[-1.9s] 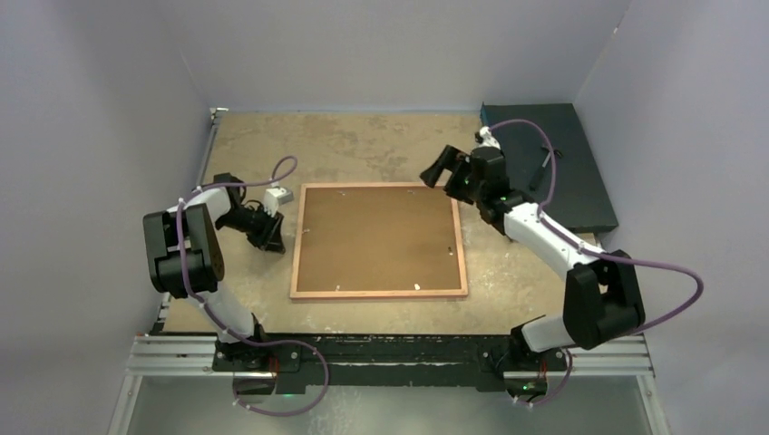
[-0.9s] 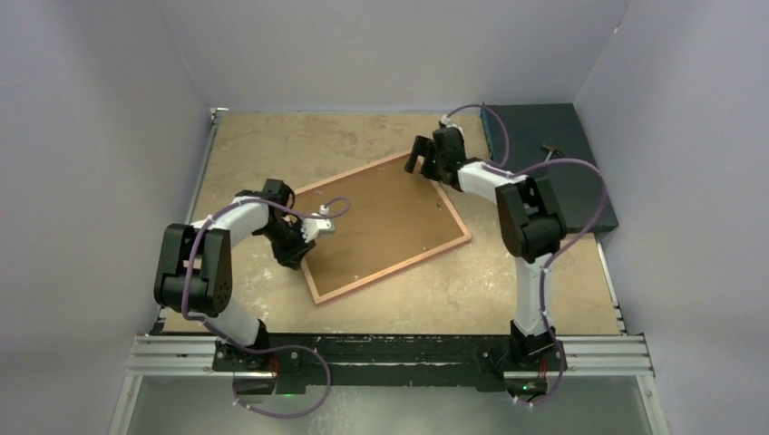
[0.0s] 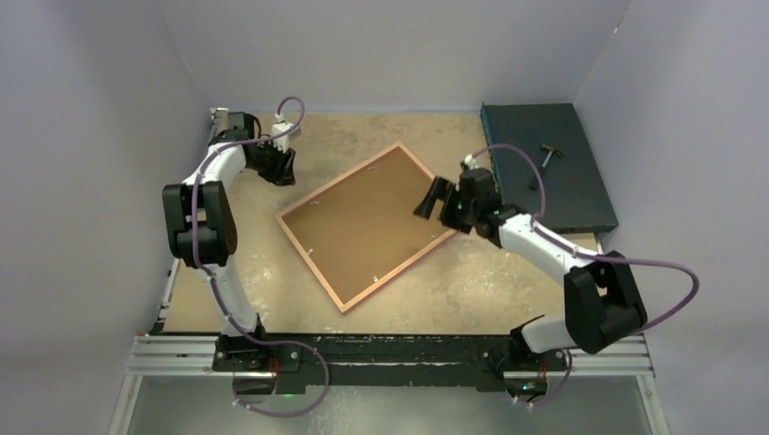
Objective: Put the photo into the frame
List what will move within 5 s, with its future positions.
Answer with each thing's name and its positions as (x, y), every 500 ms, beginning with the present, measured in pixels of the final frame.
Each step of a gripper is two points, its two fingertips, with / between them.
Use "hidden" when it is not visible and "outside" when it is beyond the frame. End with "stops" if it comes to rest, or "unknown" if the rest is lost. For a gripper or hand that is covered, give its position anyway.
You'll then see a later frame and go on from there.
robot's left gripper: (287, 176)/(295, 181) (293, 201)/(297, 204) (306, 249)/(308, 253) (297, 230)/(303, 235) (312, 240)/(317, 242) (316, 240)/(319, 242) (315, 239)/(321, 242) (323, 242)/(326, 244) (323, 243)/(326, 244) (323, 243)/(325, 244) (316, 233)/(320, 235)
robot's right gripper: (415, 213)/(442, 223) (406, 245)/(429, 258) (413, 206)/(439, 217) (424, 188)/(451, 199) (347, 253)/(368, 257) (326, 260)/(339, 263) (322, 260)/(335, 263) (320, 261)/(333, 264) (319, 260)/(331, 263) (316, 259)/(328, 262) (343, 223)/(367, 229)

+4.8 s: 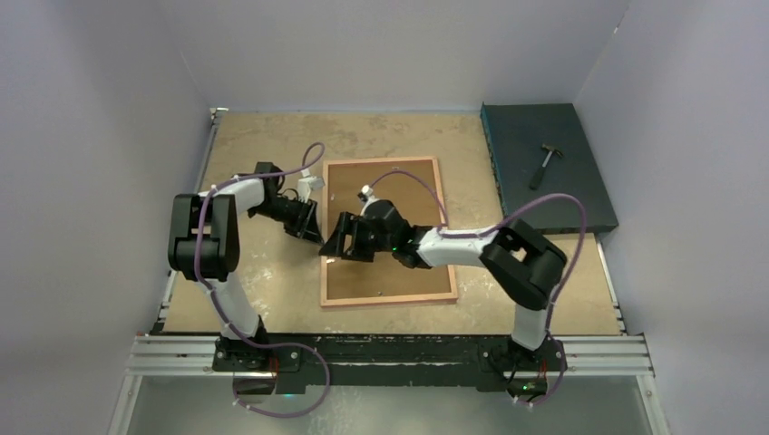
robot's left gripper: (321, 240)/(324, 242) (313, 247)/(316, 250) (324, 256)/(326, 259) (305, 204)/(313, 209) (322, 208)/(325, 208) (325, 208)/(328, 209) (326, 209)/(328, 210) (326, 209)/(328, 210) (327, 210)/(328, 210) (327, 210)/(328, 210) (317, 214)/(319, 214)
robot's right gripper: (322, 251)/(342, 255) (420, 185)/(447, 197) (417, 188)/(444, 198) (359, 175)/(382, 180) (339, 189)/(356, 193) (326, 196)/(340, 199) (323, 196)/(337, 200) (323, 195)/(335, 200) (323, 196)/(332, 200) (322, 196)/(331, 200) (330, 185)/(351, 193)

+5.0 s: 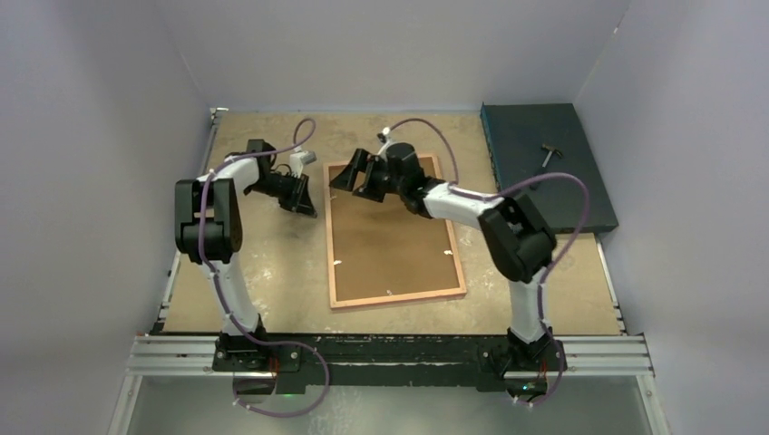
pink wooden picture frame: (392, 228) (392, 228) (387, 226) (380, 228) (377, 230) (377, 230) (383, 237) (385, 243) stops
robot's left gripper: (316, 214)/(317, 214) (322, 250)/(323, 251) (323, 251)/(323, 253) (338, 283)/(340, 290) (309, 184)/(316, 192) (294, 184)/(300, 186) (297, 221)/(300, 223) (291, 254)/(294, 256) (291, 213)/(298, 217) (303, 226)/(306, 226) (305, 226)/(308, 227)
robot's right gripper: (333, 183)/(354, 191) (428, 164)/(453, 177) (410, 167)/(435, 178) (353, 160)/(379, 164) (392, 174)/(421, 181) (424, 256)/(450, 268) (432, 255)/(459, 268) (443, 228)/(474, 237) (414, 202)/(443, 210) (336, 204)/(359, 209) (312, 214)/(331, 221)

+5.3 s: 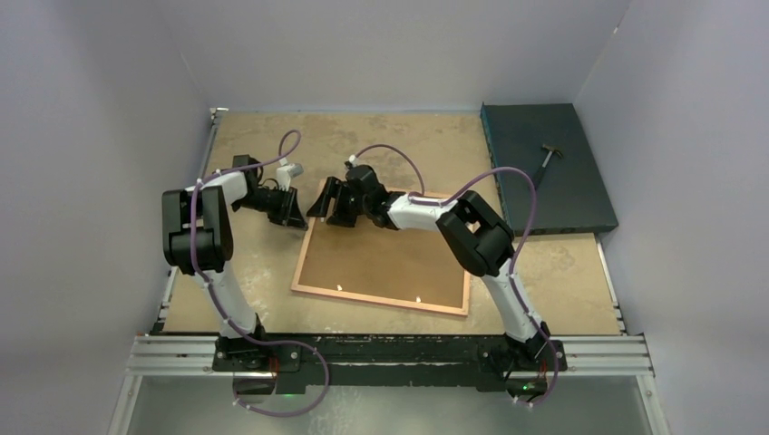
robot's left gripper: (306, 226)/(308, 227) (306, 226)/(308, 227) (306, 226)/(308, 227) (305, 227)/(307, 228) (301, 225)/(303, 225) (277, 201)/(286, 209) (274, 237)/(282, 249) (266, 221)/(278, 237) (272, 230)/(281, 250) (285, 256)/(283, 280) (294, 253)/(290, 275)
robot's right gripper: (309, 215)/(327, 221) (305, 213)/(321, 220) (304, 213)/(319, 220) (302, 212)/(317, 219) (306, 214)/(323, 219) (332, 259)/(350, 244) (354, 303)/(370, 284) (361, 306)/(371, 293) (359, 299)/(363, 294) (347, 290)/(350, 286) (341, 276)/(344, 272)

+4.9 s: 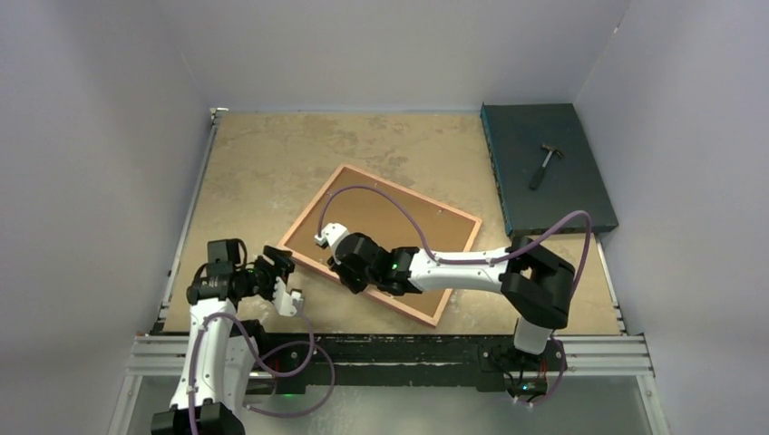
pink wooden picture frame: (383, 239) (380, 236) (379, 234) (374, 233) (375, 231) (370, 231) (367, 227) (361, 219) (345, 213) (338, 209) (352, 210)
robot's left gripper: (292, 254)/(288, 276) (302, 249)/(299, 268) (305, 240)/(303, 253) (307, 232)/(306, 239) (308, 228)/(307, 233) (304, 224)/(303, 230) (300, 220)/(299, 225) (293, 189)/(295, 218) (251, 144)/(279, 178) (243, 136)/(278, 160) (239, 136)/(277, 152)
robot's right gripper: (343, 278)/(346, 275) (336, 269)/(339, 266) (333, 268)/(336, 265) (324, 260)/(327, 257) (319, 258)/(342, 235) (330, 283)/(353, 250) (352, 267)/(361, 253) (347, 250)/(354, 242) (304, 204)/(313, 197) (328, 172)/(336, 168) (376, 177)/(384, 176)

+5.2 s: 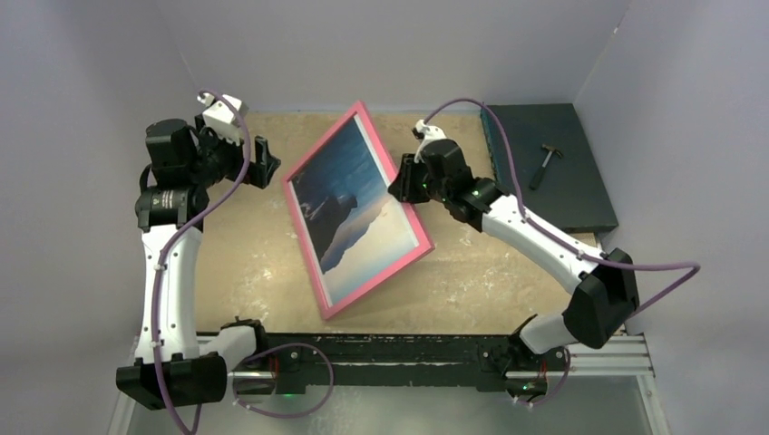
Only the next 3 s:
pink wooden picture frame: (358, 210) (372, 221) (382, 234) stops
robot's left gripper: (241, 145)/(279, 159) (245, 183)/(278, 199) (252, 208)/(281, 225) (252, 210)/(281, 226) (259, 222)/(290, 232) (264, 218)/(296, 225) (262, 208)/(295, 213)
robot's right gripper: (393, 187)/(401, 187) (419, 208)/(426, 210) (435, 221)/(444, 225) (432, 213)/(453, 223) (485, 189)/(515, 204) (522, 203)/(552, 223) (513, 195)/(545, 210)

